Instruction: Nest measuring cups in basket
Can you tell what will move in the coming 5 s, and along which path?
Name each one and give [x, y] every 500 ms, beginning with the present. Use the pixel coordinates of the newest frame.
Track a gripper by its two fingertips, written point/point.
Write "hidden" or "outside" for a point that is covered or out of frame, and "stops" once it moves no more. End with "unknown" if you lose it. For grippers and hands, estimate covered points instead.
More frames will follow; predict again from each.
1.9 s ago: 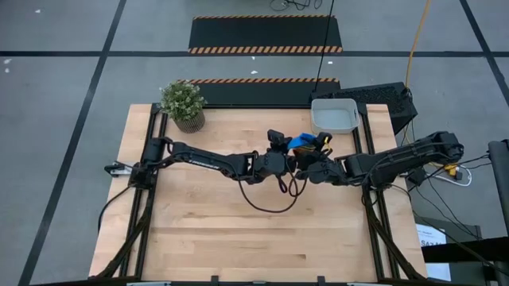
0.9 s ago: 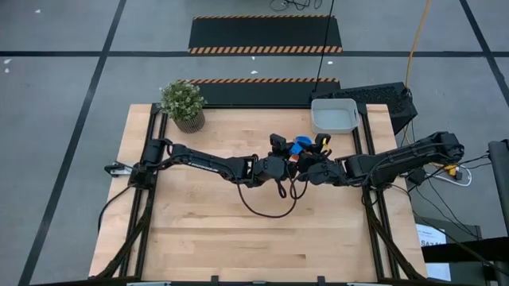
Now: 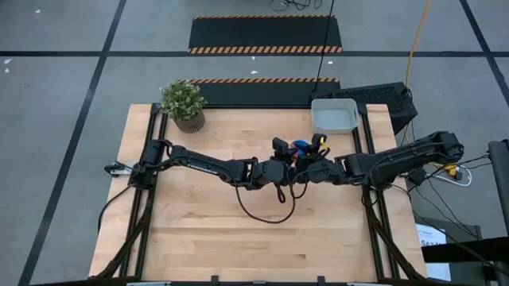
blue measuring cup: [301, 145] [308, 137] [321, 122] [333, 110] [339, 106] [343, 107] [344, 108] [344, 111] [343, 112] [341, 112] [339, 111]
nested measuring cups with orange outer cup: [298, 150] [304, 144] [317, 126] [330, 114] [337, 110] [341, 112] [342, 114] [342, 115] [340, 116] stops
robot's left gripper: [297, 149]/[297, 153] [280, 130]/[284, 142] [253, 122]/[261, 134] [245, 126]/[252, 136] [246, 128]/[253, 138] stops
robot's right gripper: [293, 147]/[295, 143] [299, 141]/[301, 138] [312, 123]/[314, 120] [335, 103]/[337, 100] [335, 100]/[338, 97] [333, 104]/[334, 101] [332, 105]/[333, 102] [332, 108]/[334, 104] [330, 111]/[334, 105] [326, 113]/[333, 105] [322, 110]/[331, 101]

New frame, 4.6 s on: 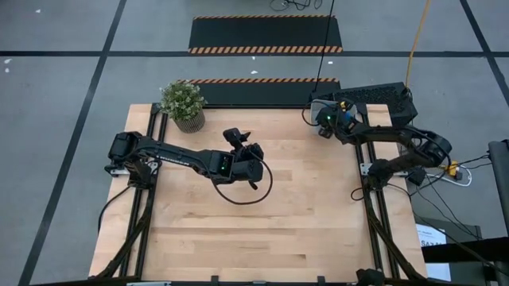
robot's left gripper: [249, 131]/[255, 142] [250, 129]/[257, 140] [251, 131]/[258, 141] [251, 129]/[258, 139] [258, 132]/[265, 143] [239, 135]/[240, 136] [221, 147]/[221, 147] [215, 154]/[215, 154] [215, 159]/[215, 160] [212, 162]/[212, 162] [204, 165]/[204, 165]
robot's right gripper: [327, 113]/[333, 104] [323, 112]/[331, 102] [320, 116]/[329, 108] [305, 131]/[313, 121] [303, 134]/[309, 124] [307, 136]/[307, 134] [304, 152]/[304, 152] [305, 168]/[305, 168] [310, 172]/[310, 172] [311, 178]/[311, 177] [314, 176]/[314, 176]

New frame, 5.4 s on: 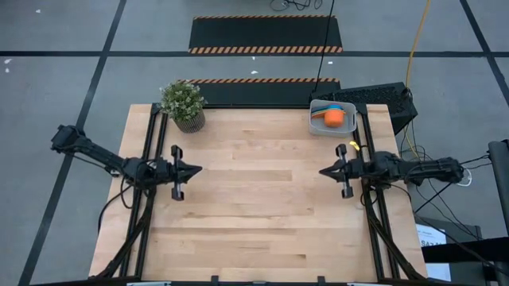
robot's left gripper: [202, 168]/[202, 169] [202, 172]/[202, 172] [201, 180]/[201, 180] [196, 182]/[196, 182] [195, 172]/[195, 172] [197, 165]/[197, 165] stops
robot's right gripper: [319, 173]/[319, 173] [322, 172]/[322, 172] [321, 172]/[321, 172] [322, 171]/[322, 171] [321, 172]/[321, 172] [321, 173]/[321, 173] [321, 173]/[321, 173] [320, 173]/[320, 173] [320, 176]/[320, 176] [323, 190]/[323, 190] [319, 179]/[319, 179]

